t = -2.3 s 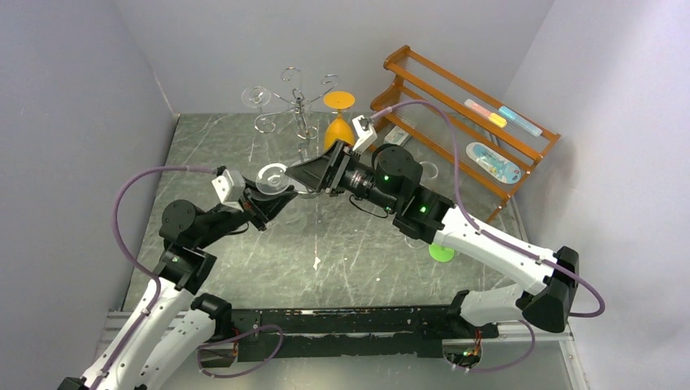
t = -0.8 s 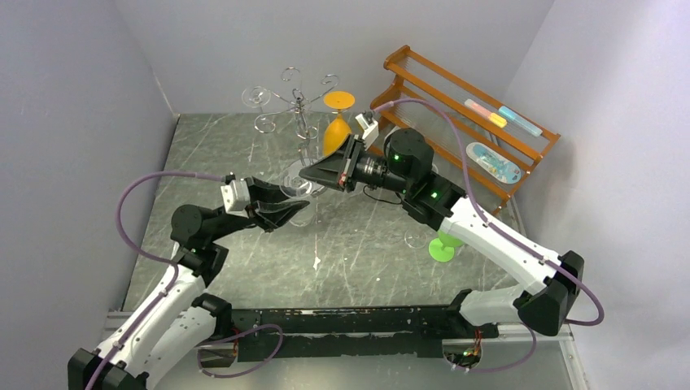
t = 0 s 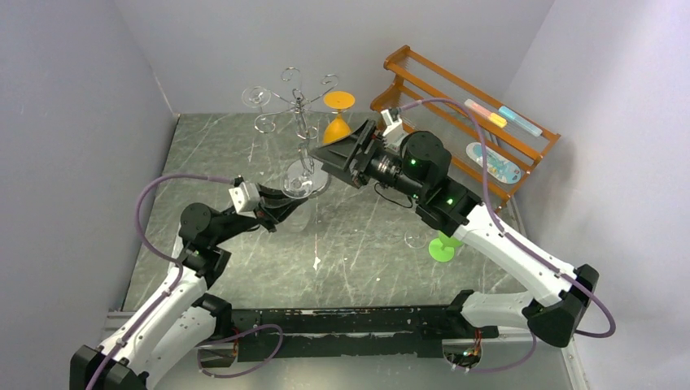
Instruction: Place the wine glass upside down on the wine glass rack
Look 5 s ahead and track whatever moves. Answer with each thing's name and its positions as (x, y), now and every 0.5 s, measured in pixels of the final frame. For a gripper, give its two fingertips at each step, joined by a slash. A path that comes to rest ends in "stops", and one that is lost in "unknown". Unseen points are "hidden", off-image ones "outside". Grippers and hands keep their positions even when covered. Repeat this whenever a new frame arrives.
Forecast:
clear wine glass: (298, 207) (287, 179) (288, 165) (289, 160) (282, 155) (279, 151) (278, 148) (277, 144) (268, 145) (266, 148) (267, 151)
robot's left gripper: (305, 195)/(306, 196) (295, 169)/(296, 170) (295, 153)/(296, 154) (297, 149)/(298, 150) (288, 141)/(289, 142) (288, 139)/(289, 140) (283, 132)/(284, 133) (282, 128)/(284, 128) (270, 128)/(271, 128) (265, 132)/(267, 132) (272, 137)/(273, 137)
robot's right gripper: (311, 151)/(323, 164) (341, 146)/(353, 156) (347, 152)/(358, 160) (345, 152)/(355, 160) (345, 154)/(354, 162) (345, 155)/(354, 163) stops

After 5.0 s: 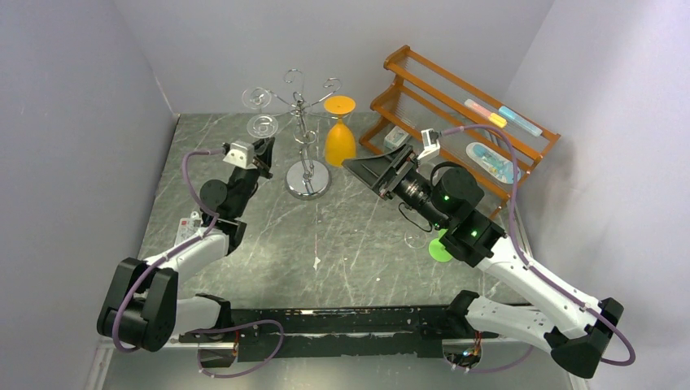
clear champagne flute: (424, 222) (424, 222) (424, 222) (424, 222) (424, 222) (418, 220) (406, 216) (345, 206) (310, 207) (304, 209) (303, 216)
robot's left gripper: (271, 136)/(273, 137) (268, 135)/(282, 141) (248, 147)/(273, 151) (228, 176)/(258, 169) (221, 185)/(249, 178) (222, 188)/(250, 180) (215, 191)/(244, 179) (260, 227)/(275, 209) (280, 227)/(290, 207) (281, 225)/(282, 201) (279, 220)/(276, 200)
robot's right gripper: (345, 160)/(353, 168) (345, 161)/(353, 168) (356, 160)/(368, 168) (375, 163)/(403, 171) (410, 181)/(434, 188) (418, 196)/(423, 197) (399, 194)/(399, 194) (353, 194)/(353, 194) (329, 198)/(329, 197) (321, 207)/(321, 207) (314, 217)/(314, 217)

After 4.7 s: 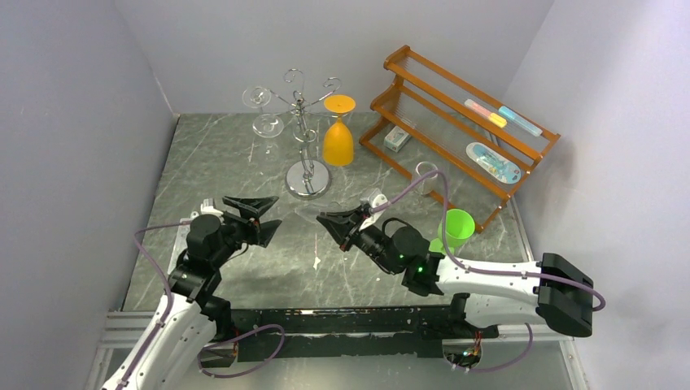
clear champagne flute: (305, 212) (301, 220) (297, 220) (289, 218) (276, 215) (248, 213) (249, 215) (255, 221) (260, 226) stops
robot's left gripper: (278, 219)/(276, 197) (277, 218)/(274, 202) (272, 210)/(269, 202) (268, 201)/(268, 200) (242, 191)/(241, 190) (219, 186)/(220, 186) (242, 190)/(243, 191) (249, 200)/(251, 201) (254, 202)/(255, 203) (258, 203)/(259, 204) (261, 201)/(262, 202)
robot's right gripper: (319, 214)/(320, 214) (310, 221)/(310, 221) (306, 223)/(306, 222) (300, 232)/(303, 228) (307, 249)/(324, 225) (276, 237)/(296, 209) (249, 239)/(263, 214) (251, 235)/(261, 215) (253, 227)/(258, 216) stops

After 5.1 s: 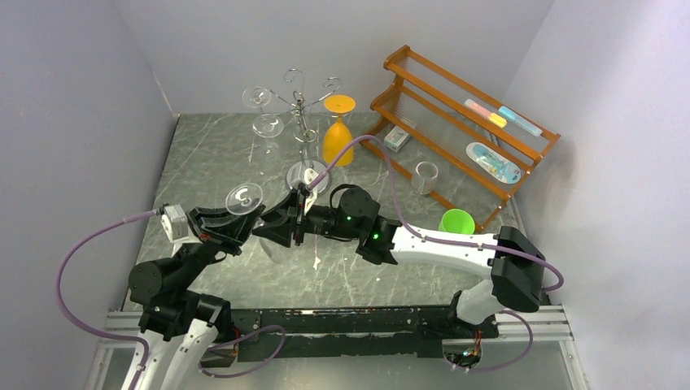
clear champagne flute: (264, 227) (265, 228) (268, 230) (291, 211) (310, 184) (316, 162) (313, 158) stops
robot's left gripper: (261, 201)/(262, 202) (263, 201)/(264, 202) (264, 202)/(265, 203) (258, 195)/(272, 212) (238, 181)/(264, 190) (236, 188)/(264, 189) stops
robot's right gripper: (253, 230)/(255, 219) (252, 231)/(257, 214) (255, 220)/(255, 220) (275, 203)/(275, 202) (319, 164)/(320, 163) (315, 145)/(316, 144) (309, 146)/(311, 146) (302, 150)/(303, 149) (304, 156)/(304, 155) (308, 154)/(310, 153) (306, 157)/(315, 149)

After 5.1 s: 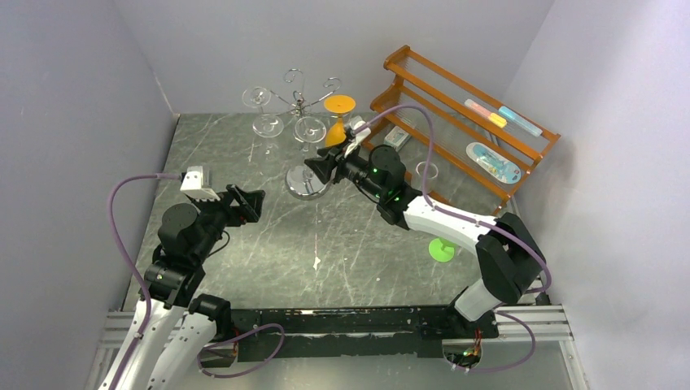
wide clear wine glass: (423, 182) hidden hidden hidden hidden (400, 183) (387, 164) (373, 134) (317, 124) (247, 142) (234, 146)
robot's left gripper: (234, 192)/(262, 191) (233, 194)/(262, 193) (231, 193)/(260, 192) (230, 193)/(260, 192) (232, 195)/(261, 193) (239, 215)/(259, 199) (228, 206)/(244, 188) (242, 171)/(253, 156) (244, 148)/(241, 133) (214, 158)/(203, 141) (222, 154)/(209, 136)
robot's right gripper: (306, 159)/(317, 151) (328, 167)/(345, 155) (390, 155)/(418, 162) (416, 159)/(434, 167) (413, 165)/(413, 165) (394, 174)/(394, 174) (404, 164)/(404, 164) (401, 141)/(401, 141) (334, 132)/(334, 131) (259, 160)/(259, 159) (254, 168)/(255, 167)

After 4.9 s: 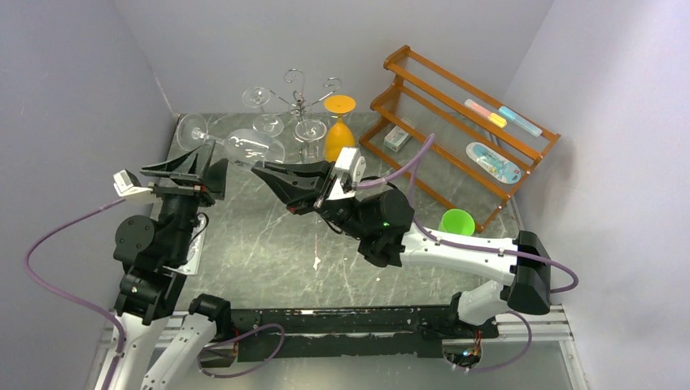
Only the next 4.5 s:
wide clear wine glass: (235, 142) (231, 155) (226, 158) (235, 164) (261, 173) (277, 178) (278, 183) stops
robot's left gripper: (223, 157)/(211, 139) (214, 147)/(202, 135) (205, 137)/(204, 136) (221, 136)/(222, 136) (269, 162)/(270, 163) (278, 177)/(279, 179) (276, 185)/(277, 187) (265, 179)/(282, 215) (242, 194)/(260, 216) (254, 183)/(262, 182)
robot's right gripper: (255, 164)/(255, 164) (252, 176)/(252, 175) (250, 188)/(254, 180) (282, 190)/(305, 160) (278, 173)/(297, 156) (277, 163)/(279, 162) (272, 178)/(274, 178) (271, 185)/(271, 185) stops

